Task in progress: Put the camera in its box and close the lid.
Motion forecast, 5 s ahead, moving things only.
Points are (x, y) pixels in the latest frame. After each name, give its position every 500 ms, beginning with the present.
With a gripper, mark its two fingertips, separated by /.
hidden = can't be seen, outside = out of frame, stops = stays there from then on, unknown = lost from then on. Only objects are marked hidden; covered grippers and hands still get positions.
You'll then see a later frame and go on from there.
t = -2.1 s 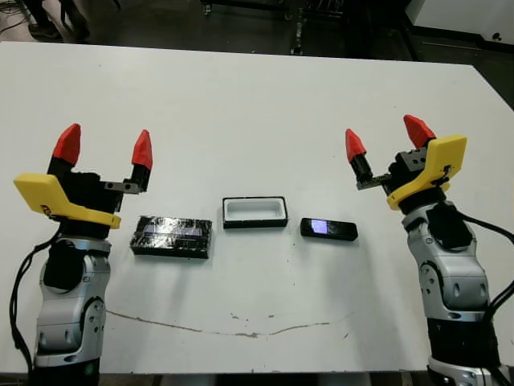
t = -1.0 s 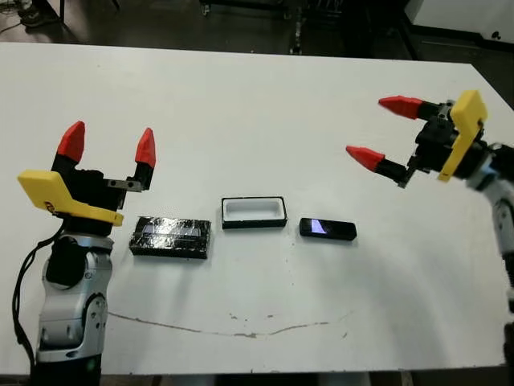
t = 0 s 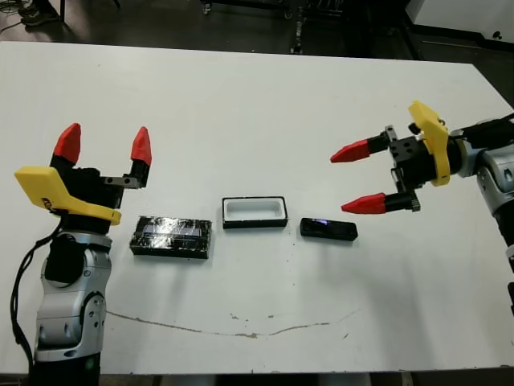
small black camera: (328, 229) (328, 229) (328, 229) (328, 229) (328, 229) (328, 229) (328, 229) (328, 229) (329, 224) (329, 198) (329, 172)
right gripper: (341, 208)/(331, 160) (337, 226)/(326, 178) (333, 235)/(323, 187) (333, 239)/(324, 191) (333, 243)/(325, 195) (333, 245)/(327, 199) (330, 250)/(323, 204) (328, 251)/(322, 208) (325, 240)/(324, 208) (325, 212)/(327, 185) (326, 184)/(331, 162)

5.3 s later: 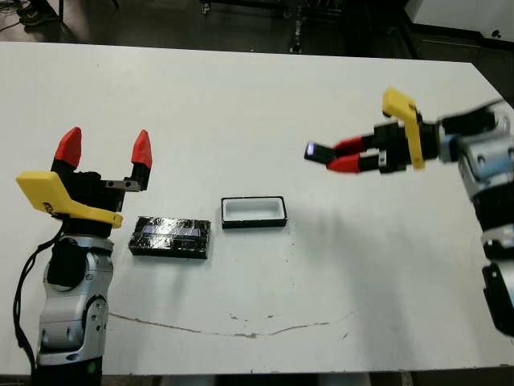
small black camera: (329, 157) (299, 164) (274, 177) (266, 185) (257, 194) (255, 201) (254, 207) (252, 207) (252, 208) (255, 210) (255, 210)
right gripper: (327, 166)/(333, 149) (295, 174)/(297, 155) (272, 188)/(272, 169) (266, 196)/(265, 176) (257, 204)/(256, 184) (256, 209)/(253, 190) (254, 214)/(250, 195) (253, 215)/(249, 195) (252, 215)/(248, 195) (253, 220)/(244, 192) (255, 230)/(237, 187)

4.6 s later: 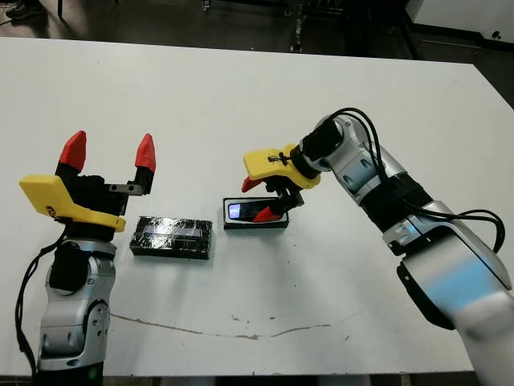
left gripper: (83, 131)/(149, 133) (83, 133)/(148, 135) (83, 134)/(148, 137) (89, 127)/(149, 139) (125, 90)/(159, 151) (164, 130)/(161, 192) (182, 165)/(168, 220) (188, 192)/(172, 243) (182, 206)/(166, 258) (179, 207)/(165, 258) (177, 203)/(167, 253)
right gripper: (253, 221)/(243, 191) (255, 232)/(235, 186) (260, 180)/(254, 134) (276, 126)/(295, 86) (332, 121)/(346, 107) (350, 120)/(355, 116) (351, 121)/(354, 117) stops

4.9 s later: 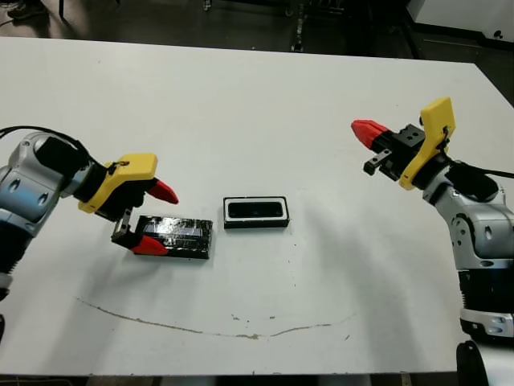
glossy black box lid: (171, 237) (172, 236) (172, 235) (173, 235) (173, 233) (169, 227) (165, 220) (170, 208) (182, 193) (194, 179) (200, 189)
left gripper: (177, 203)/(167, 253) (177, 204)/(167, 253) (176, 206)/(166, 253) (176, 207)/(167, 253) (176, 207)/(173, 252) (172, 205)/(170, 244) (169, 202)/(167, 237) (172, 192)/(175, 224) (179, 178)/(190, 208) (187, 164)/(205, 192) (194, 174)/(211, 203)

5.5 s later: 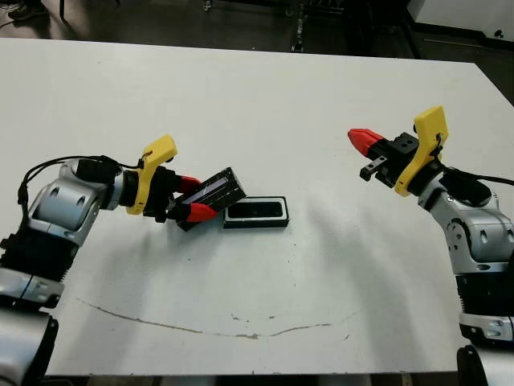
glossy black box lid: (206, 199) (213, 203) (219, 208) (221, 209) (230, 209) (242, 209) (253, 209) (260, 209) (264, 209) stops
left gripper: (202, 184)/(217, 213) (210, 186)/(222, 216) (216, 191)/(227, 222) (217, 193)/(230, 223) (229, 192)/(239, 224) (243, 193)/(251, 225) (252, 192)/(261, 225) (260, 193)/(270, 227) (264, 194)/(273, 229) (267, 194)/(272, 230) (269, 194)/(271, 230)

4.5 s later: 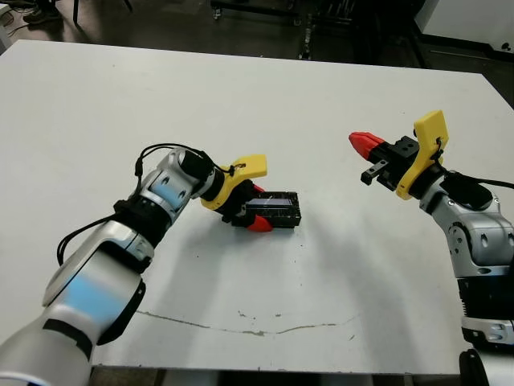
glossy black box lid: (266, 210) (265, 211) (260, 211) (254, 211) (252, 211) (256, 211) (258, 211) (257, 211) stops
left gripper: (267, 194)/(272, 230) (269, 194)/(271, 230) (263, 191)/(261, 232) (258, 189)/(251, 235) (219, 195)/(214, 241) (173, 157)/(182, 203) (149, 127)/(167, 169) (204, 144)/(213, 169) (258, 161)/(260, 169) (268, 191)/(268, 195) (264, 198)/(264, 202)

